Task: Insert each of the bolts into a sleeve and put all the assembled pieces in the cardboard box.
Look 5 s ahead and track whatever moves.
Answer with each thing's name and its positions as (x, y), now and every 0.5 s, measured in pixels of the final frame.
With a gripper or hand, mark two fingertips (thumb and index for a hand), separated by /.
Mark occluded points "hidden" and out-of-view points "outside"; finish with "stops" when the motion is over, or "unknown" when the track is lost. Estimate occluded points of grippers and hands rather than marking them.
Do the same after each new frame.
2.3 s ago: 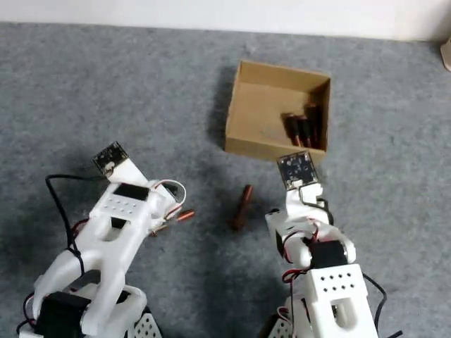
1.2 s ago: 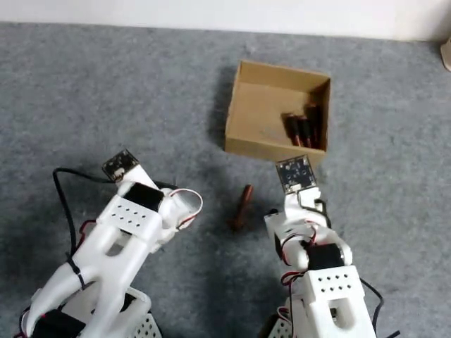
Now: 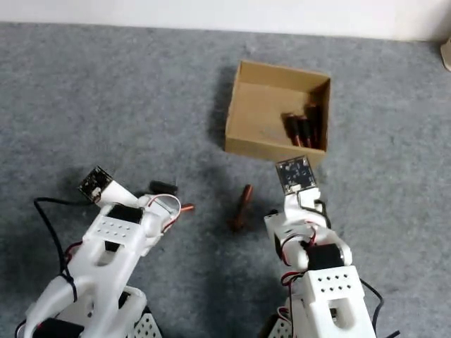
copper bolt: (168, 212) (168, 210) (168, 209) (164, 225) (160, 235) (152, 225) (124, 215) (110, 214) (101, 218) (99, 217) (94, 206)
left gripper: (144, 207)/(159, 224) (146, 205)/(159, 220) (146, 205)/(159, 219) (148, 214)/(153, 225) (145, 218)/(148, 228) (142, 212)/(150, 214) (115, 201)/(114, 209) (100, 202)/(97, 211) (92, 206)/(88, 215) (89, 205)/(86, 214) (84, 194)/(81, 204)
right gripper: (283, 212)/(296, 209) (283, 212)/(296, 209) (283, 212)/(296, 209) (283, 212)/(296, 209) (283, 212)/(296, 209) (279, 213)/(293, 210) (235, 217)/(249, 206) (189, 206)/(202, 191) (159, 200)/(171, 182) (156, 196)/(166, 181) (162, 186)/(172, 173)

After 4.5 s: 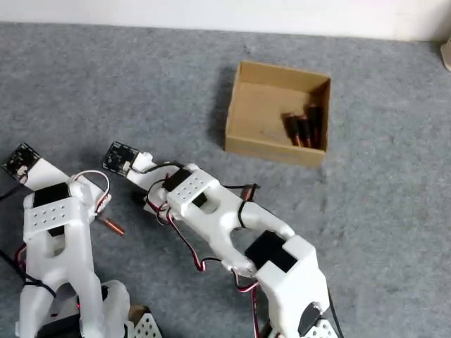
copper bolt: (99, 217) (94, 206) (89, 195) (95, 148) (115, 120) (166, 156) (175, 178) (184, 184) (192, 189) (191, 181) (191, 176)
black sleeve: hidden hidden hidden hidden (221, 193) (225, 199) (219, 206) (219, 207) stops
left gripper: (89, 205)/(86, 214) (84, 194)/(81, 204) (79, 184)/(75, 194) (81, 139)/(84, 148) (97, 107)/(107, 105) (150, 144)/(163, 138) (163, 163)/(175, 160) (174, 169)/(185, 165) (184, 174)/(195, 170) (183, 164)/(193, 160) (183, 159)/(193, 155)
right gripper: (156, 196)/(166, 181) (162, 186)/(172, 173) (168, 176)/(178, 164) (189, 193)/(199, 182) (206, 192)/(217, 180) (212, 196)/(224, 185) (206, 206)/(219, 193) (205, 207)/(218, 194) stops

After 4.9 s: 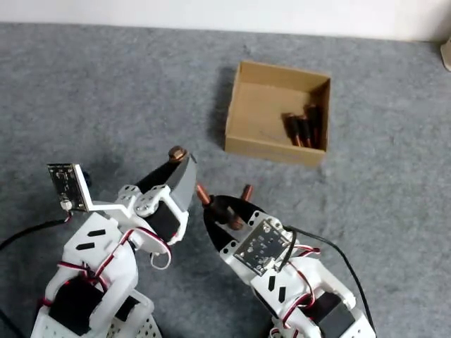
copper bolt: (190, 176) (194, 178) (208, 193) (215, 202) (221, 203) (228, 204) (230, 204) (231, 203) (247, 194) (266, 178) (280, 136)
black sleeve: (218, 210) (217, 209) (217, 206) (217, 206) (221, 204) (227, 201) (228, 201) (229, 199) (246, 191) (264, 175) (273, 151)
left gripper: (182, 158)/(192, 154) (186, 161)/(196, 157) (201, 177)/(211, 174) (208, 187)/(218, 184) (200, 195)/(224, 197) (191, 204)/(230, 211) (180, 182)/(209, 203) (151, 164)/(165, 176) (138, 161)/(147, 168) (128, 161)/(133, 165) (114, 162)/(120, 165)
right gripper: (204, 210)/(216, 196) (202, 209)/(215, 195) (206, 205)/(218, 191) (208, 205)/(220, 190) (210, 202)/(224, 189) (214, 199)/(228, 186) (214, 199)/(228, 186) (215, 196)/(230, 185) (233, 188)/(248, 177) (253, 172)/(269, 164) (269, 133)/(285, 128)

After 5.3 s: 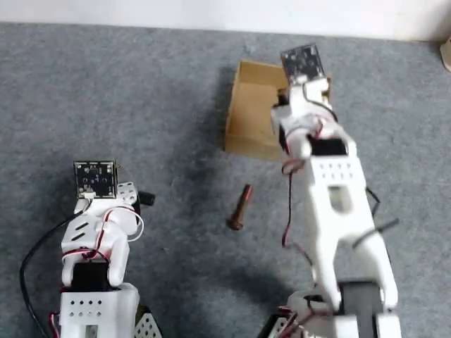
copper bolt: (288, 110) (283, 116) hidden hidden (280, 125) stops
copper bolt: (241, 208) (241, 208) (241, 208) (241, 208) (241, 208) (241, 208) hidden hidden hidden hidden (221, 204)
left gripper: (113, 162)/(119, 165) (113, 162)/(119, 165) (113, 162)/(119, 165) (114, 162)/(119, 165) (126, 163)/(132, 167) (181, 175)/(190, 180) (225, 198)/(235, 209) (227, 200)/(241, 219) (229, 205)/(243, 226) (232, 211)/(244, 223) (217, 206)/(223, 215)
right gripper: (280, 108)/(295, 104) (275, 114)/(290, 111) (270, 119)/(289, 114) (271, 119)/(293, 114) (285, 112)/(314, 108) (290, 129)/(328, 122) (303, 145)/(344, 136) (316, 146)/(357, 138) (327, 146)/(369, 140) (327, 146)/(369, 140) (338, 148)/(381, 144)
human hand: outside (354, 333)/(338, 319) (355, 335)/(330, 326) (355, 337)/(323, 332) outside outside outside outside outside outside outside

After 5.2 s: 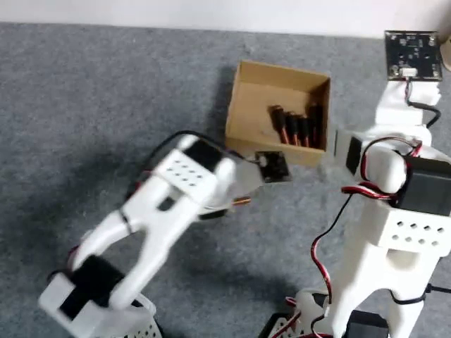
copper bolt: (221, 204) (161, 219) (154, 237) (156, 244) (157, 244) (157, 242) (156, 251) (156, 251) (156, 251) (158, 234) (161, 223)
left gripper: (207, 201)/(209, 211) (146, 213)/(146, 223) (136, 211)/(134, 242) (134, 208)/(151, 232) (135, 215)/(158, 232) (135, 214)/(156, 230) (136, 220)/(152, 235) (138, 231)/(154, 249) (140, 242)/(155, 262) (137, 227)/(151, 245) (134, 215)/(150, 235)
right gripper: (345, 149)/(388, 146) (347, 150)/(391, 146) (348, 150)/(392, 146) (343, 152)/(387, 149) (347, 153)/(390, 151) (351, 170)/(395, 168) (348, 175)/(392, 173) stops

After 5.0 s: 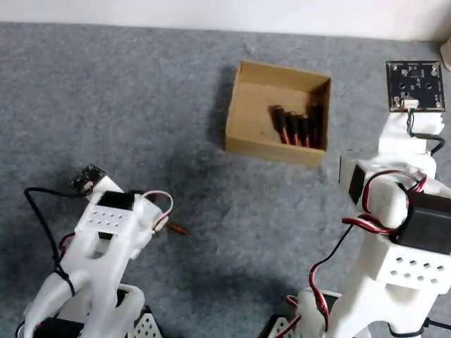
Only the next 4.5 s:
copper bolt: (161, 223) (161, 223) (161, 223) (160, 228) (160, 231) (160, 231) (155, 236) (144, 238) (139, 225) (108, 204)
left gripper: (134, 215)/(150, 235) (137, 214)/(158, 228) (141, 213)/(161, 227) (146, 218)/(169, 235) (138, 218)/(164, 234) (136, 219)/(162, 233) (134, 226)/(153, 238) (128, 231)/(138, 240) (125, 219)/(133, 227) (94, 200)/(102, 208)
right gripper: (348, 175)/(392, 173) (348, 175)/(392, 173) (348, 175)/(392, 173) (348, 175)/(392, 173) (348, 175)/(392, 173) (348, 175)/(392, 173) (348, 175)/(392, 173) (320, 176)/(363, 171) (249, 180)/(291, 168) (185, 211)/(209, 191)

